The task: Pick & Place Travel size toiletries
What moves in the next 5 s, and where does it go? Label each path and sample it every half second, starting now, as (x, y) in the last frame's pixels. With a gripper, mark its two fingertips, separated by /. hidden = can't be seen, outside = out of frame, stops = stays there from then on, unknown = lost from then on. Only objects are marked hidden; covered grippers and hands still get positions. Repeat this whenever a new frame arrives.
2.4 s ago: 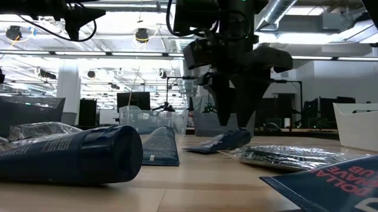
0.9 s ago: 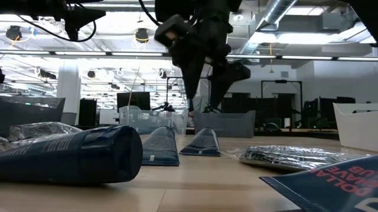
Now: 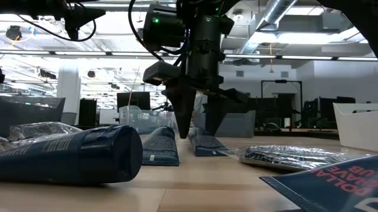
small navy toiletry tube: (207, 143) (207, 143) (203, 143) (202, 143) (202, 143) (197, 143) (191, 143) (186, 135) (185, 103) (200, 92) (215, 104)
navy tube with white mark: (160, 147) (160, 147) (160, 147) (160, 147) (160, 147) (158, 146) (154, 146) (149, 145) stops
robot's right gripper: (187, 137)/(209, 141) (191, 146)/(206, 147) (201, 144)/(206, 145) (211, 91)/(201, 98) (236, 138)/(209, 137) (227, 150)/(203, 147) (219, 149)/(209, 148) (216, 147)/(210, 146) (206, 111)/(204, 113) (215, 85)/(217, 86) (223, 104)/(226, 105)

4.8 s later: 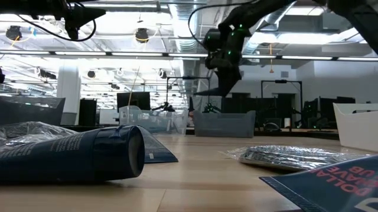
small navy toiletry tube: (211, 92) (221, 121) hidden hidden hidden hidden hidden hidden hidden hidden hidden
navy tube with red lettering: (334, 185) (334, 185) (334, 185) (334, 185) (342, 189) (349, 193) (357, 197) (338, 188) (272, 177) (263, 176) (263, 175)
robot's left gripper: (106, 12)/outside (106, 12)/outside (106, 13)/outside (106, 13)/outside (106, 13)/outside (109, 16)/(107, 3) stops
robot's right gripper: (222, 96)/(224, 97) (226, 114)/(229, 114) (229, 95)/(235, 97) (250, 30)/(252, 48) outside outside/(358, 112) outside outside outside outside/(322, 118) (143, 7)/(224, 86)

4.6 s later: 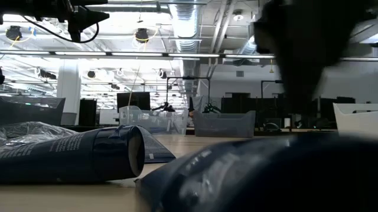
robot's left gripper: (110, 15)/(108, 2) (110, 15)/(108, 1) outside (111, 46)/(110, 45) (126, 78)/(77, 77) (159, 104)/(117, 106) (158, 134)/(111, 139) (155, 136)/(124, 139) (152, 133)/(134, 135) (152, 127)/(144, 128) (176, 104)/(155, 107)
robot's right gripper: (344, 73)/(309, 111) (155, 29)/(233, 96) outside outside outside outside outside outside outside outside outside

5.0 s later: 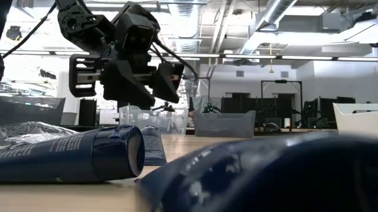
navy tube with white mark: (151, 146) (151, 146) (151, 146) (155, 145) (162, 139) (177, 111) (193, 82) (208, 84) (206, 92) hidden hidden
robot's left gripper: (178, 102)/(155, 105) (173, 102)/(128, 106) (179, 131)/(133, 135) (170, 150)/(132, 153) (166, 150)/(146, 151) (199, 91)/(193, 91) (197, 79)/(198, 79) (209, 87)/(211, 88) (206, 93)/(210, 93) (194, 72)/(200, 70) outside

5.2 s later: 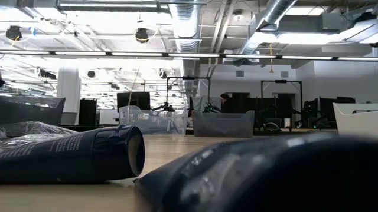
navy tube with white text: (74, 156) (74, 156) (74, 156) (74, 156) (74, 156) (72, 155) (85, 92) (138, 65) (192, 107) (208, 134) (208, 134)
robot's right gripper: outside outside outside/(135, 32) (74, 108)/(112, 124) (92, 178)/(130, 170) (107, 175)/(128, 174) (105, 79)/(122, 91) (153, 59)/(159, 64) (202, 83)/(206, 84) (212, 74)/(215, 75) (209, 80)/(218, 82)

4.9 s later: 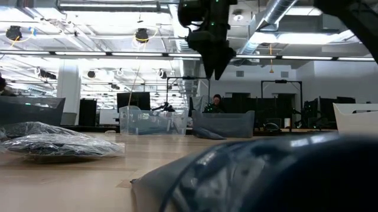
navy tube with white text: (208, 134) (208, 134) (208, 134) (208, 134) (204, 130) (213, 121) (227, 112) hidden hidden hidden hidden
robot's right gripper: (209, 77)/(217, 80) (213, 107)/(223, 109) (201, 126)/(215, 127) (201, 140)/(214, 139) (206, 137)/(209, 137) (207, 96)/(208, 96) (221, 111)/(223, 111) (216, 86)/(226, 92) (232, 59)/(253, 75) (161, 44)/(206, 78) (173, 114)/(236, 146)

